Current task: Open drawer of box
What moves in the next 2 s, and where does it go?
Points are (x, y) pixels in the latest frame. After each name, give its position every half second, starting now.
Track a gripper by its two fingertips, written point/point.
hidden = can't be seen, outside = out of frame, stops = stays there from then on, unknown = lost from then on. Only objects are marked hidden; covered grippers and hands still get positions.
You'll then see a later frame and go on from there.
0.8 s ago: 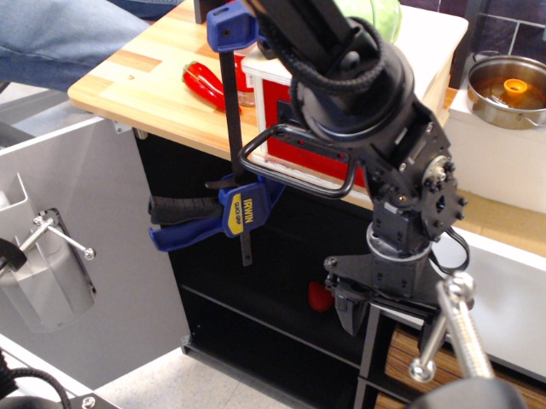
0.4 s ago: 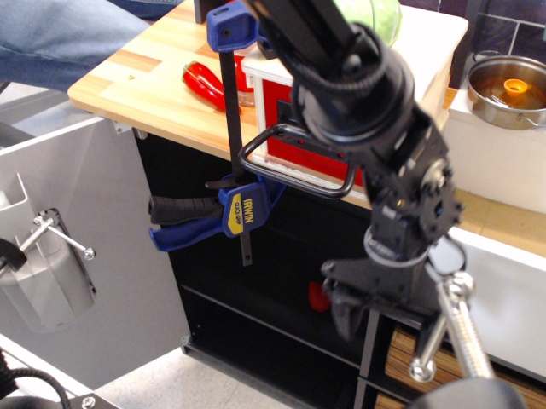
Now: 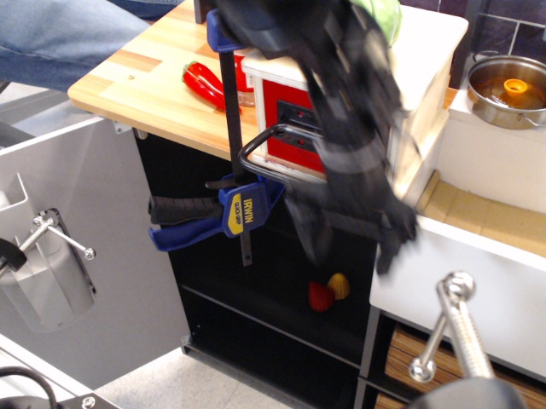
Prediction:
red drawer with black handle: (322, 138) (322, 138) (322, 138) (321, 140) (315, 148)
black robot gripper: (318, 262)/(382, 273) (279, 180)/(342, 194) (262, 143)/(323, 160) (270, 172)/(330, 192) (255, 195)/(315, 217)

